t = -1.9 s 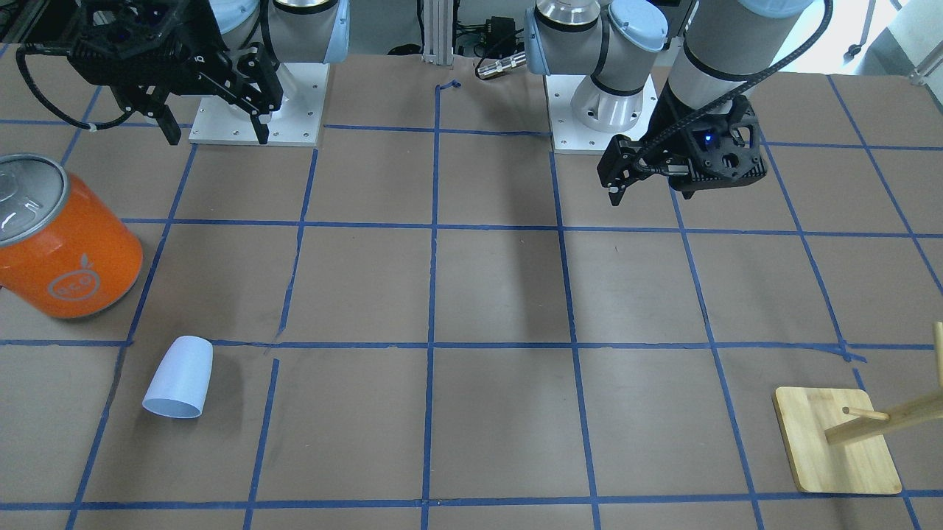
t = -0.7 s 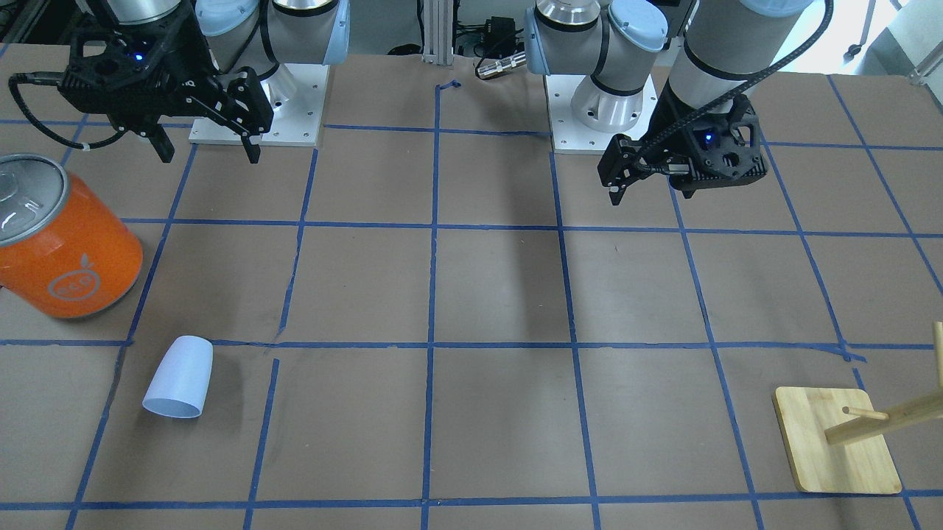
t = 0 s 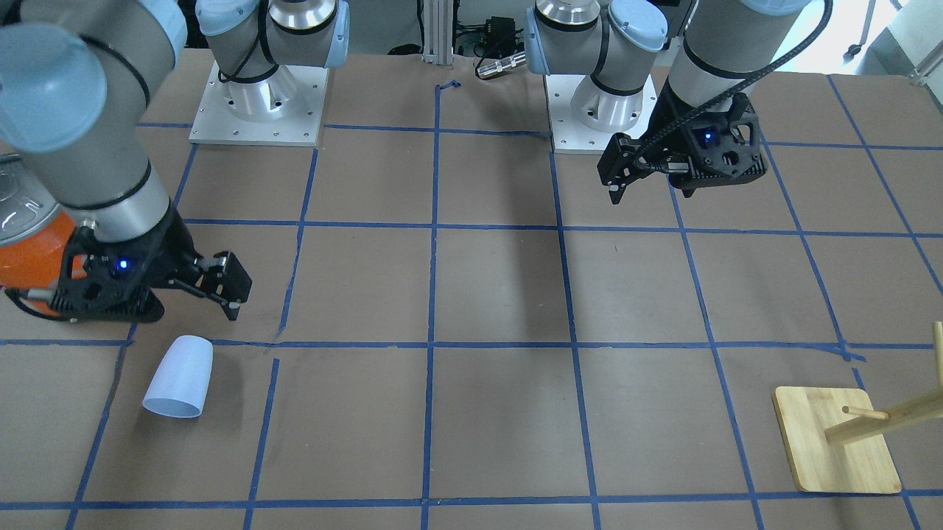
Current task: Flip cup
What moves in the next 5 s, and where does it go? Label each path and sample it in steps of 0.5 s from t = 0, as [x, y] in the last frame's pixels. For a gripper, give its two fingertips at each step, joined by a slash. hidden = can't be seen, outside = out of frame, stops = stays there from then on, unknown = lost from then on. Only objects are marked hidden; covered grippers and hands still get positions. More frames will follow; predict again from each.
pale blue plastic cup: [180, 377] [180, 377] [180, 377] [180, 377] [182, 376] [185, 376] [263, 362] [361, 346] [431, 335] [440, 339] [448, 343]
robot's right gripper: [231, 309]/[157, 306] [203, 380]/[134, 376] [199, 398]/[135, 396] [210, 405]/[148, 404] [217, 398]/[157, 399] [217, 392]/[160, 399] [236, 390]/[182, 402] [387, 356]/[340, 380] [469, 332]/[439, 365] [479, 329]/[469, 369] [476, 329]/[470, 369]

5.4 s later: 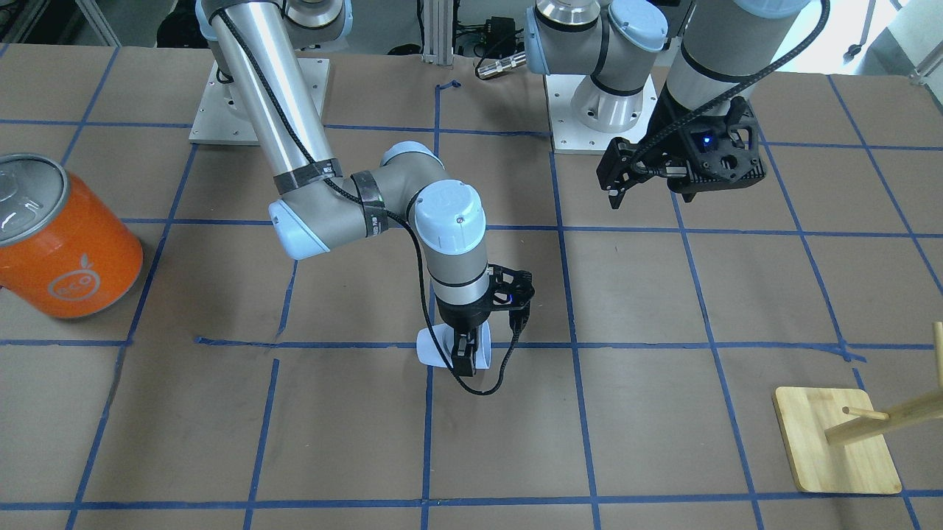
pale blue plastic cup: [454, 346] [464, 350] [474, 353] [479, 355] [479, 355] [479, 355] [479, 355] [481, 354] [485, 354] [509, 360] [552, 373]
robot's left gripper: [681, 198]/[615, 205] [681, 198]/[615, 205] [680, 199]/[614, 205] [676, 199]/[612, 206] [624, 254]/[566, 255] [581, 322]/[531, 322] [538, 351]/[490, 351] [515, 351]/[468, 352] [499, 352]/[464, 353] [480, 362]/[472, 363] [513, 371]/[510, 371]
robot's right gripper: [476, 329]/[470, 369] [484, 319]/[478, 364] [473, 307]/[463, 356] [401, 270]/[370, 322] [324, 180]/[265, 221] [289, 153]/[212, 175] [254, 154]/[173, 167] [241, 156]/[160, 166] [234, 156]/[152, 165] [218, 157]/[135, 163] [213, 155]/[130, 161]

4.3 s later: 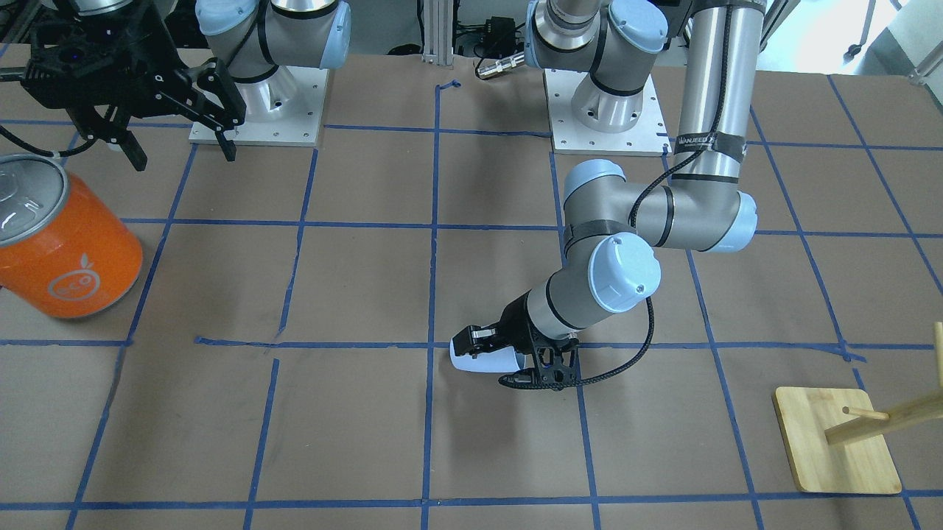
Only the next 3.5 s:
pale blue plastic cup: [488, 353] [531, 366] [574, 380] [613, 389] [649, 396] [663, 399] stops
robot's left gripper: [483, 355]/[467, 356] [491, 368]/[488, 369] [551, 382]/[548, 382] [628, 398]/[624, 398] [640, 404]/[636, 404] [642, 405]/[639, 406] [657, 397]/[622, 403] [660, 341]/[599, 348]
robot's right gripper: [228, 157]/[146, 166] [212, 156]/[129, 162] [206, 154]/[122, 158] [197, 145]/[109, 151] [194, 145]/[105, 152] [203, 143]/[116, 152] [209, 143]/[123, 153] [210, 141]/[125, 151]

